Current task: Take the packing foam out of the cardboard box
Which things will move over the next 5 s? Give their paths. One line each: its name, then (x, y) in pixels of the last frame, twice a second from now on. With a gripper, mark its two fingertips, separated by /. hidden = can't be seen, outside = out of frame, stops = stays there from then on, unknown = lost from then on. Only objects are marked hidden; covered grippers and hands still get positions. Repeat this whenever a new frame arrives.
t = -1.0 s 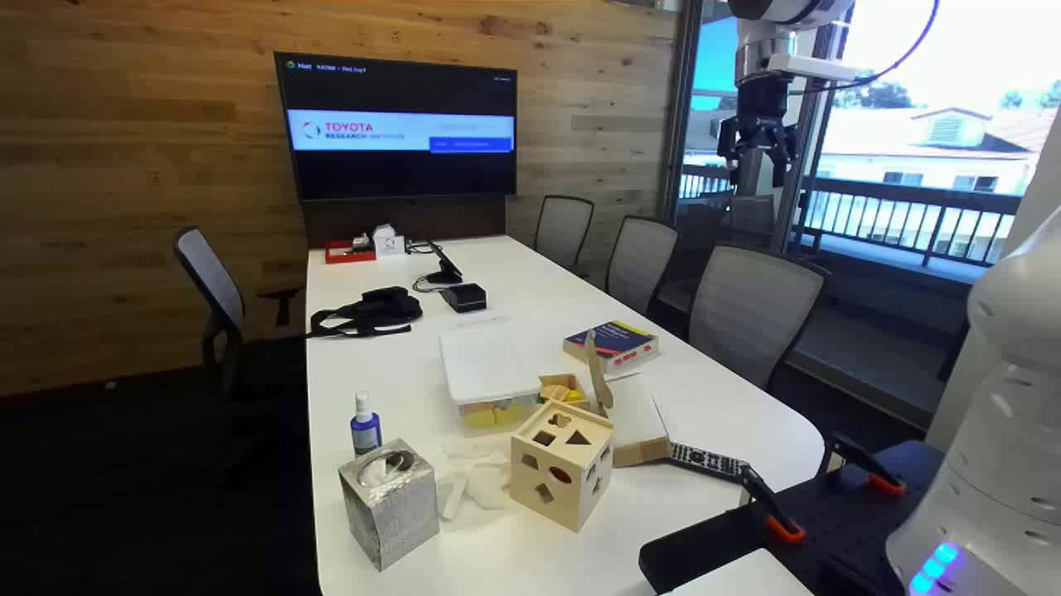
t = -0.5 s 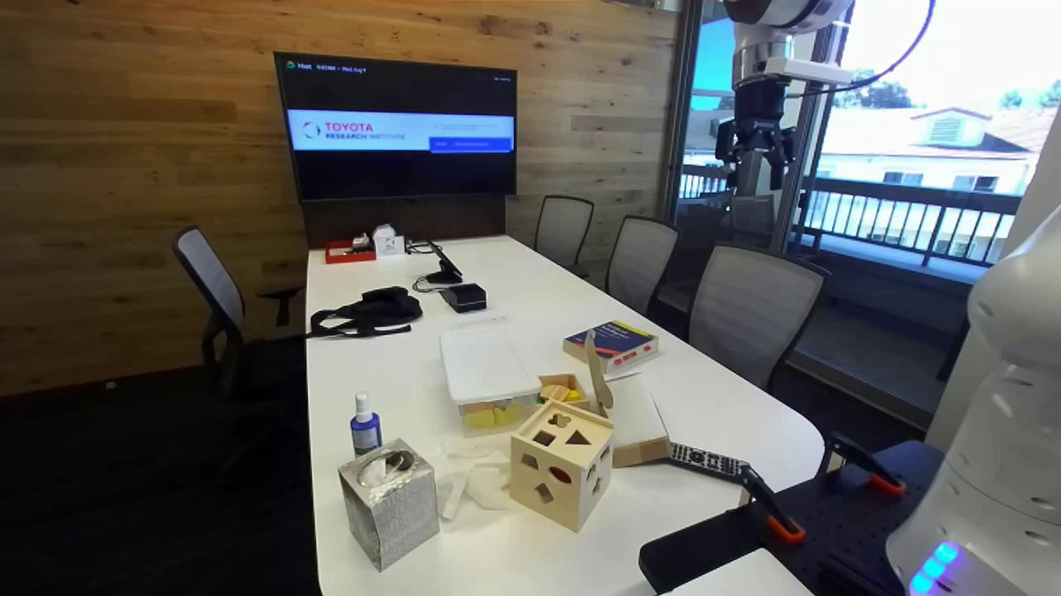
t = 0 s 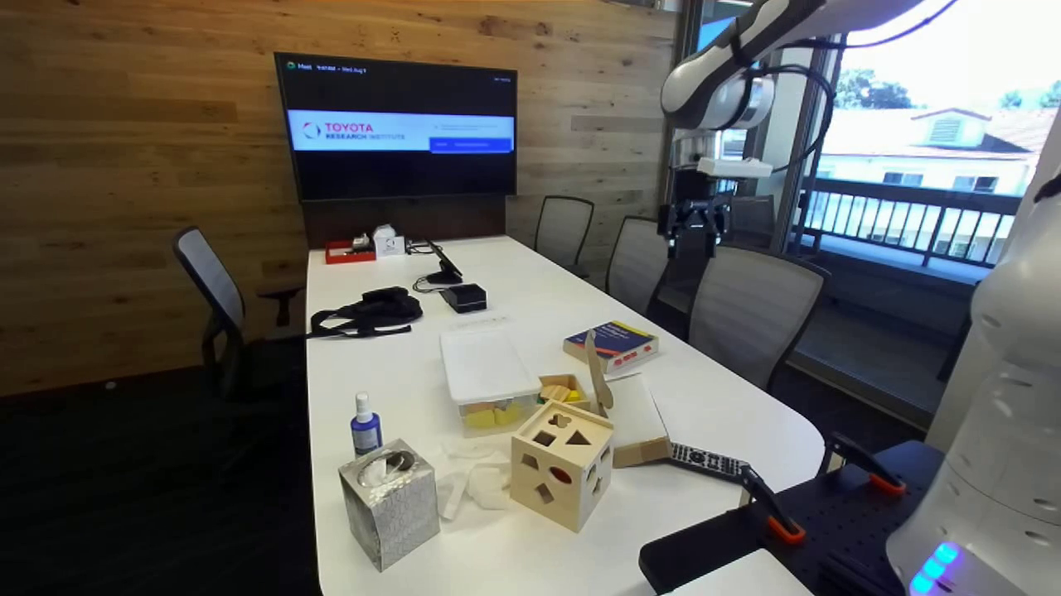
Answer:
gripper: (707, 258)/(673, 260) (681, 323)/(648, 324) (675, 362)/(642, 360) (658, 377)/(626, 374) (648, 384)/(617, 381) (646, 388)/(615, 384) (647, 387)/(615, 383) (643, 389)/(617, 385) (634, 392)/(626, 391) stops

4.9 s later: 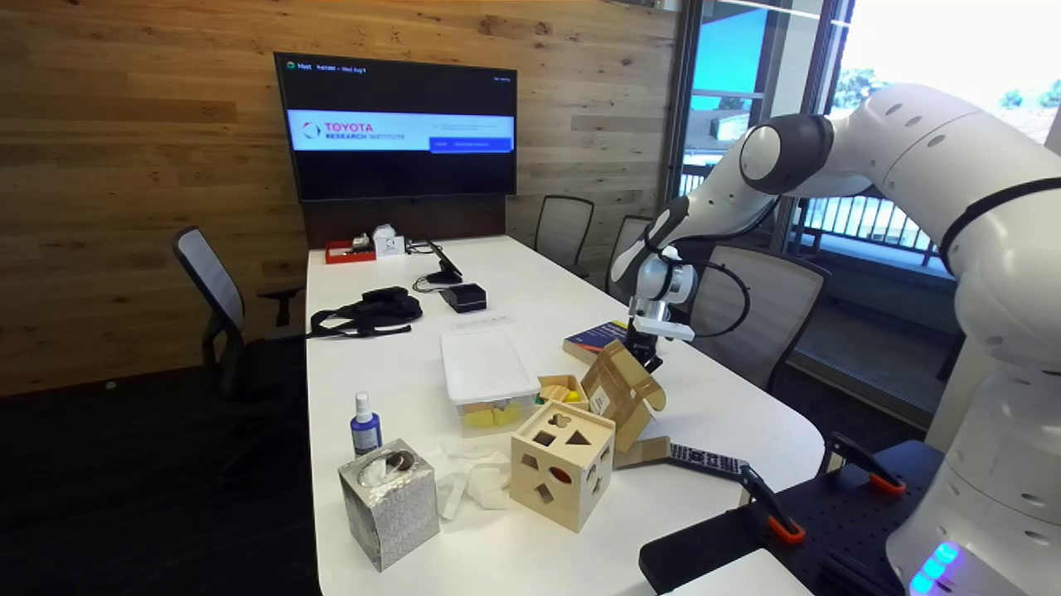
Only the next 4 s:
white packing foam sheet: (635, 407) (635, 404) (643, 399) (657, 371) (677, 369) (673, 400) stops
gripper: (631, 391)/(630, 391) (628, 376)/(628, 376) (636, 362)/(635, 362) (666, 341)/(665, 341) (695, 341)/(694, 340) (699, 349)/(690, 345) (713, 349)/(687, 339) (710, 348)/(680, 339) (701, 367)/(673, 359)

